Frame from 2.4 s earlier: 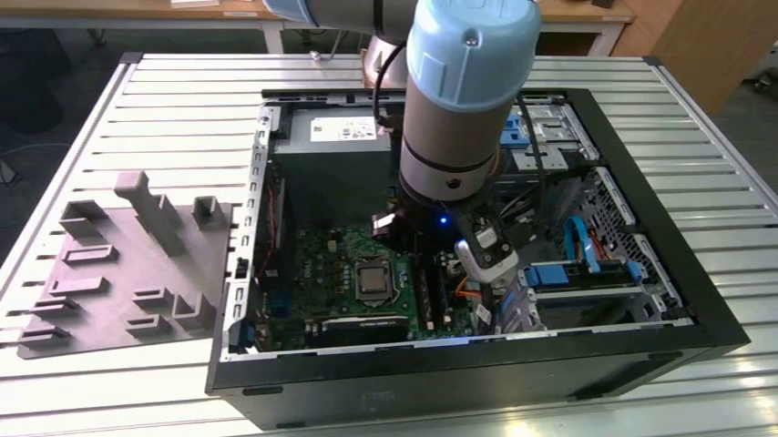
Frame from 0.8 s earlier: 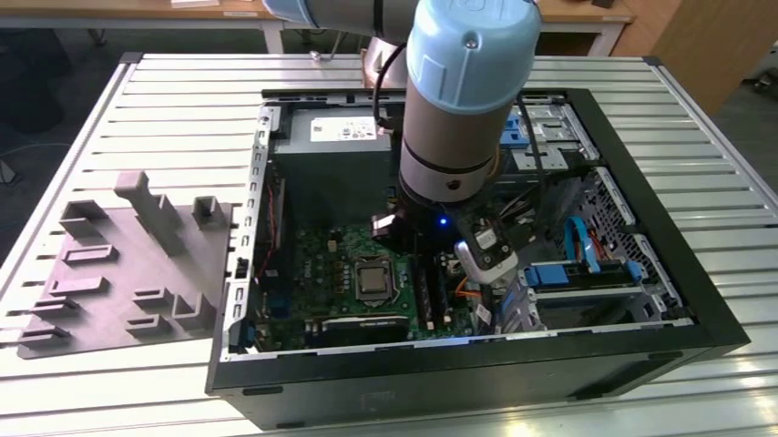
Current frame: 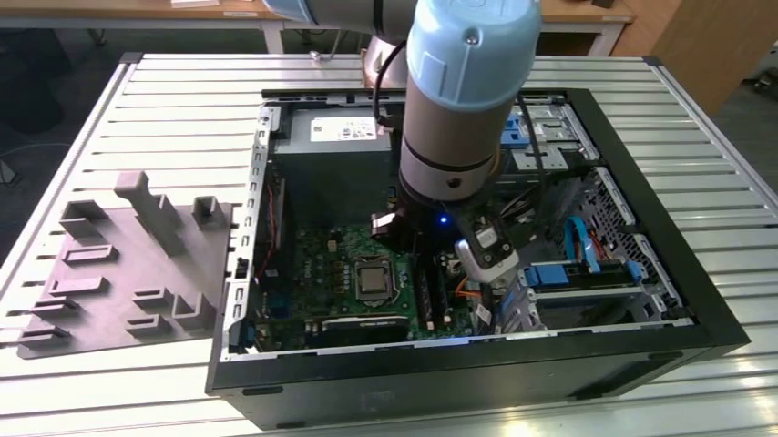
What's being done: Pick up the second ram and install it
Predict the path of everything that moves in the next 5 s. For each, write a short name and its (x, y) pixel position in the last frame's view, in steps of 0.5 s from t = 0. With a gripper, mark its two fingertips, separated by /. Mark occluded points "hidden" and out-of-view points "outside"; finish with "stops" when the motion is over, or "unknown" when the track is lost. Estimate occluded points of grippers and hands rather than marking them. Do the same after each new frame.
gripper: (428, 266)/(422, 267) (430, 261)/(423, 261) (430, 259)/(423, 260) (428, 259)/(426, 259) (427, 259)/(427, 259) (427, 260)/(427, 260) (427, 260)/(427, 260) (426, 256)/(426, 256) (425, 250)/(425, 250) (424, 244)/(424, 244) (424, 241)/(423, 241)

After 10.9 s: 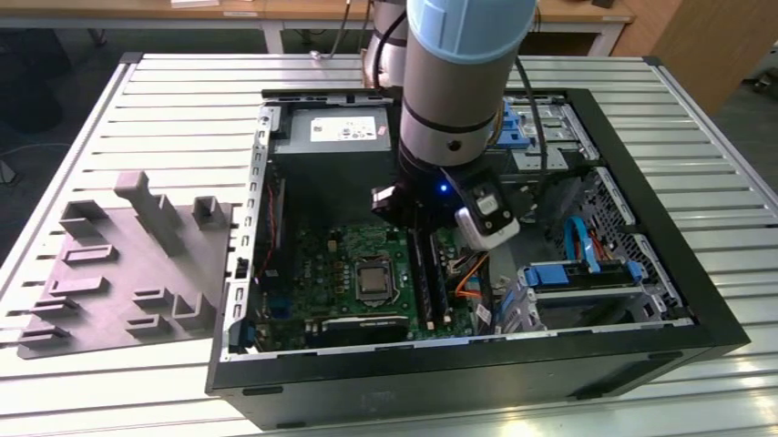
gripper: (425, 244)/(425, 244) (427, 254)/(426, 254) (428, 261)/(427, 261) (429, 271)/(428, 271) (430, 278)/(429, 278) (430, 283)/(430, 283) (430, 287)/(429, 287) stops

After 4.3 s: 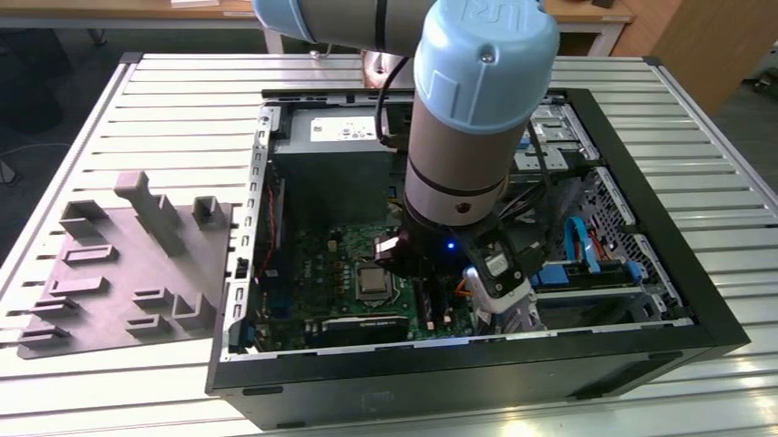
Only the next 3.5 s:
gripper: (429, 291)/(429, 291) (429, 292)/(429, 292) (429, 292)/(428, 292) (430, 287)/(430, 287) (432, 280)/(432, 280) (432, 280)/(432, 280) (431, 274)/(431, 274) (429, 263)/(429, 263)

